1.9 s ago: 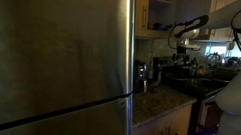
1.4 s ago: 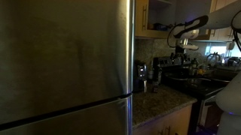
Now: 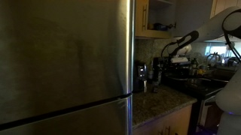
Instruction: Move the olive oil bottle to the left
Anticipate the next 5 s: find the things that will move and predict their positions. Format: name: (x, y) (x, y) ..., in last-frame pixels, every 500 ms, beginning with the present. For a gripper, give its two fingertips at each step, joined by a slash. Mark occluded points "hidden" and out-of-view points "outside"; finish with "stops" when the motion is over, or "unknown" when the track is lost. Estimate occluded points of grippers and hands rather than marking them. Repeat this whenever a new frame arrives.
dark green olive oil bottle: (157, 76) (157, 76) (157, 76) (157, 76) (157, 76) (157, 76) (157, 76) (160, 77) (162, 77) (164, 79) (162, 82)
gripper: (174, 71)/(166, 71) (168, 67)/(161, 67) (164, 63)/(156, 63) (165, 64)/(158, 63) (160, 64)/(154, 62) (160, 65)/(154, 64) (158, 66)/(156, 65) (161, 65)/(159, 65) (163, 66)/(161, 66) (166, 68)/(164, 68) (162, 71)/(160, 71)

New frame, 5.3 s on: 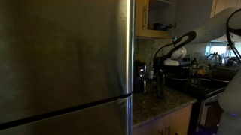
dark green olive oil bottle: (161, 84) (154, 86) (147, 89) (139, 92) (130, 92) (130, 92) (131, 91) (131, 91) hidden hidden hidden
gripper: (160, 72)/(158, 72) (153, 72)/(151, 71) (152, 74)/(150, 73) (135, 73)/(134, 74) (129, 70)/(127, 70) (128, 69)/(126, 70) (129, 74)/(127, 74) (126, 72)/(125, 73) (125, 72)/(124, 73) (117, 77)/(115, 78) (112, 75)/(111, 76)

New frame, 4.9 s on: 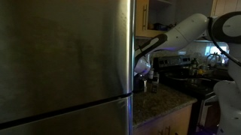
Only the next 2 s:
gripper: (113, 76)/(111, 77) (113, 76)/(112, 76) (115, 77)/(113, 78) (118, 76)/(113, 78) (129, 76)/(124, 79)

